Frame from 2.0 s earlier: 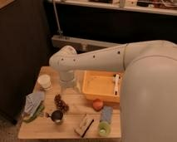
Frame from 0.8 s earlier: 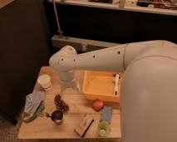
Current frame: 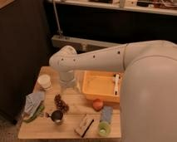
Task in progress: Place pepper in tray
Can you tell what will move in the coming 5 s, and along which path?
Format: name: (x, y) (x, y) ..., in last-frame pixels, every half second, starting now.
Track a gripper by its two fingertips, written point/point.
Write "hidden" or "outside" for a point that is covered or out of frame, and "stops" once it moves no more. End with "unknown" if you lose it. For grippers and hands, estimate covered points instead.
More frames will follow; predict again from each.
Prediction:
robot's right gripper: (62, 93)/(79, 91) (58, 95)/(75, 93) (39, 106)/(58, 101) (27, 109)/(47, 103) (26, 107)/(45, 102) (28, 105)/(47, 100) (30, 104)/(48, 100) (31, 104)/(49, 101) (32, 106)/(49, 102) (32, 107)/(49, 103) (33, 108)/(50, 104)

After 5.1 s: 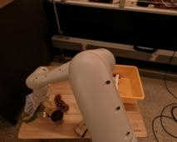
robot's right gripper: (33, 108)/(50, 104) (34, 108)/(50, 104) (33, 108)/(50, 104) (34, 108)/(50, 104) (35, 108)/(51, 104) (35, 108)/(52, 104) (36, 107)/(52, 104) (36, 107)/(53, 103) (38, 107)/(54, 103) (38, 107)/(55, 102) (39, 107)/(53, 103)

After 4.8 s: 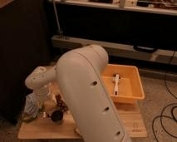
green chili pepper: (35, 115) (35, 115) (35, 118) (35, 119) (35, 119) (36, 117) (36, 117) (36, 117) (37, 117) (39, 117) (40, 116)
robot's right gripper: (39, 107)/(55, 103) (39, 108)/(52, 104) (39, 109)/(52, 105) (37, 109)/(51, 106) (33, 109)/(51, 104) (32, 109)/(51, 104) (32, 111)/(51, 106) (32, 112)/(51, 107) (31, 114)/(49, 108) (30, 115)/(48, 109) (37, 112)/(43, 110)

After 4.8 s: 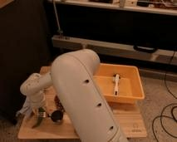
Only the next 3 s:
green chili pepper: (40, 117) (41, 116) (42, 114) (40, 108) (41, 97) (57, 79) (74, 69)
robot's right gripper: (35, 114)/(46, 110) (40, 111)/(42, 110) (42, 109)/(43, 109) (40, 102)/(42, 101) (39, 90)/(41, 90) (56, 70)/(58, 69) (89, 55)/(90, 55)

